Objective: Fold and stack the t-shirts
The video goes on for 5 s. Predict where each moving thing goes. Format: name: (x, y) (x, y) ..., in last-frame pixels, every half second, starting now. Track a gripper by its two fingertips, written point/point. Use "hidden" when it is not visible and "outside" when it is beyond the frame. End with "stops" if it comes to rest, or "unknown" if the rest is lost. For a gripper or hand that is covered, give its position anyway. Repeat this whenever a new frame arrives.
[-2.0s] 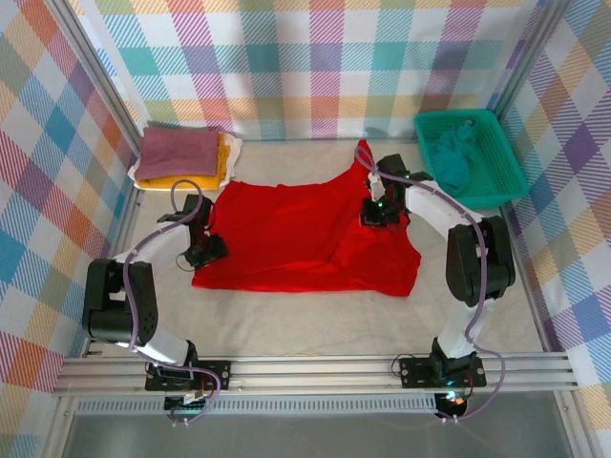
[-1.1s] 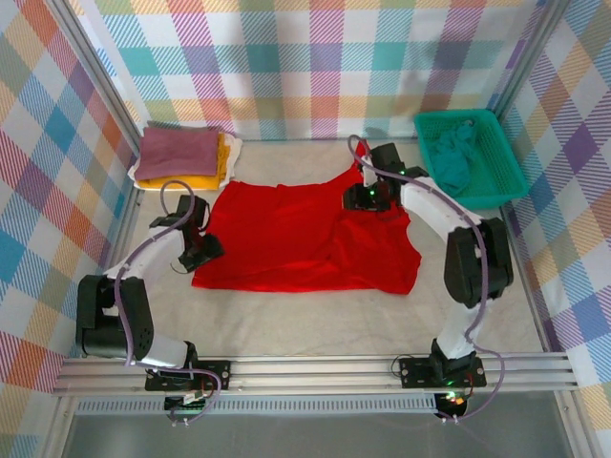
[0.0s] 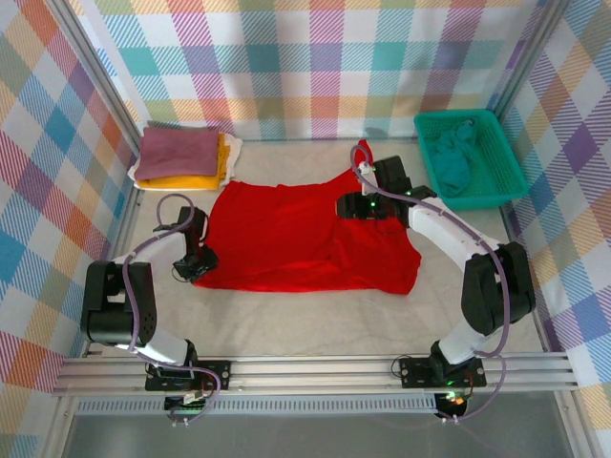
robot's left gripper: (187, 273)/(196, 269) (187, 266)/(189, 265) (181, 269)/(189, 266) (179, 274)/(188, 270) (183, 271)/(187, 269) (184, 269)/(184, 268) (182, 256)/(182, 256) (183, 260)/(186, 259) (184, 261)/(189, 259) (185, 262)/(188, 261) (186, 257)/(186, 256)

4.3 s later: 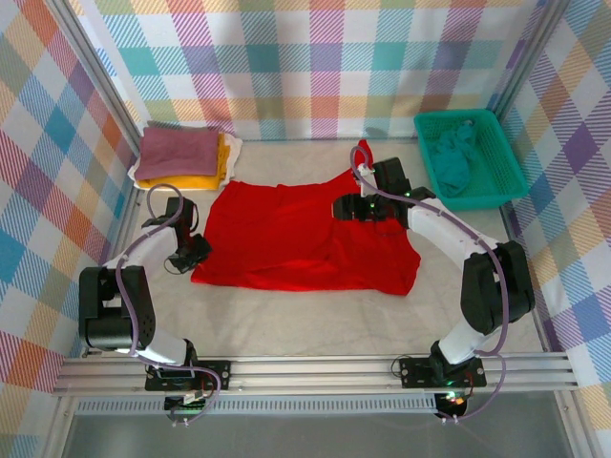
robot's left gripper: (185, 261)/(188, 259) (187, 262)/(187, 261) (184, 241)/(184, 241) (189, 233)/(189, 233) (181, 231)/(184, 231) (174, 253)/(188, 248) (194, 270)/(203, 265) (199, 295)/(203, 292) (191, 273)/(199, 267) (206, 273)/(215, 268) (204, 273)/(213, 268)
robot's right gripper: (337, 209)/(355, 208) (337, 209)/(355, 208) (339, 208)/(358, 207) (345, 207)/(365, 207) (347, 203)/(369, 204) (352, 210)/(372, 210) (365, 238)/(375, 240) (382, 247)/(391, 252) (373, 208)/(387, 212) (359, 226)/(373, 226) (371, 224)/(372, 224)

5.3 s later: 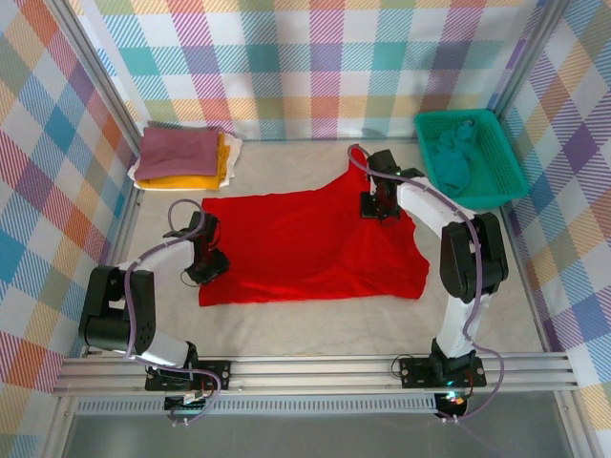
robot's left gripper: (200, 274)/(209, 270) (194, 274)/(205, 268) (187, 268)/(200, 261) (193, 271)/(206, 264) stops
robot's right gripper: (374, 211)/(375, 211) (380, 207)/(384, 207) (376, 202)/(388, 204) (370, 220)/(380, 224) (372, 215)/(373, 215) (382, 207)/(383, 207) (374, 203)/(375, 203) (382, 241)/(382, 241) (392, 280)/(392, 280) (383, 293)/(389, 294) (380, 254)/(392, 258)

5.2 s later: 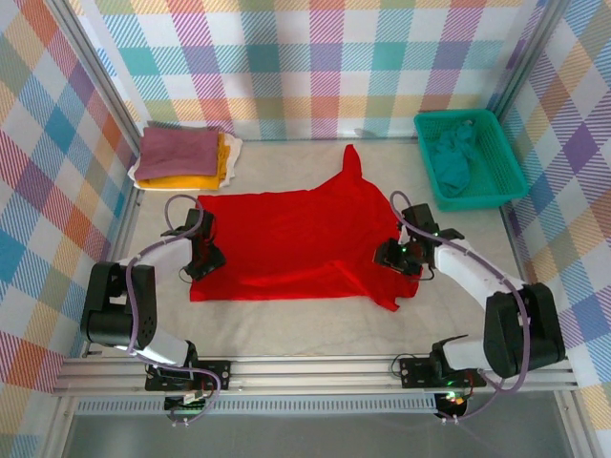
robot's right gripper: (381, 259)/(394, 263) (388, 264)/(397, 267) (387, 257)/(389, 258) (376, 262)/(379, 263) (377, 253)/(378, 253) (357, 206)/(357, 206) (326, 206)/(339, 202) (390, 242)/(404, 247) (392, 255)/(398, 258) (414, 260)/(415, 260) (390, 261)/(401, 269)

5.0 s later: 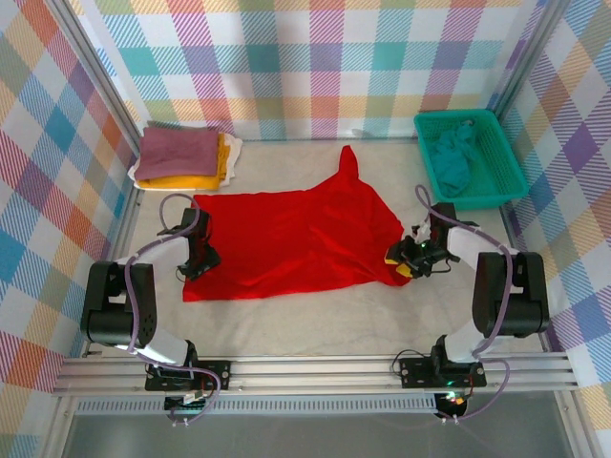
red t-shirt: (301, 239) (301, 239) (301, 241) (301, 244) (304, 248) (309, 259) stops
robot's left gripper: (184, 269)/(198, 263) (184, 269)/(198, 263) (184, 269)/(198, 263) (175, 277)/(190, 269) (201, 255)/(217, 249) (201, 263)/(217, 256) (194, 250)/(211, 240) (194, 208)/(211, 203) (199, 211)/(201, 210) (191, 203)/(191, 203) (192, 202)/(192, 202)
robot's right gripper: (390, 261)/(400, 269) (383, 269)/(385, 270) (404, 272)/(405, 273) (405, 276)/(414, 282) (365, 225)/(368, 226) (375, 248)/(376, 248) (374, 220)/(382, 223) (366, 164)/(381, 169) (362, 161)/(377, 167) (366, 161)/(382, 167) (359, 167)/(371, 173)

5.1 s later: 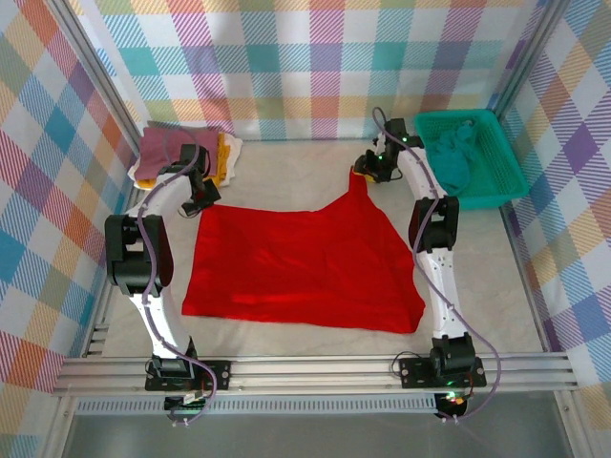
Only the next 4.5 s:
red t-shirt: (307, 262) (307, 261) (305, 258) (304, 257) (304, 258) (303, 261) (303, 265) (303, 270) (303, 268) (303, 274)
robot's left gripper: (192, 202)/(192, 202) (192, 202)/(192, 202) (182, 208)/(182, 208) (183, 206)/(183, 206) (184, 216)/(184, 216) (181, 224)/(181, 224) (179, 224)/(179, 224) (180, 235)/(180, 235) (181, 221)/(181, 221) (176, 246)/(181, 244)
robot's right gripper: (358, 171)/(366, 175) (359, 165)/(360, 165) (384, 151)/(385, 151) (375, 149)/(375, 149) (382, 158)/(383, 158) (388, 174)/(388, 174) (391, 181)/(392, 181) (391, 204)/(391, 204) (392, 193)/(393, 193) (389, 233)/(390, 233)

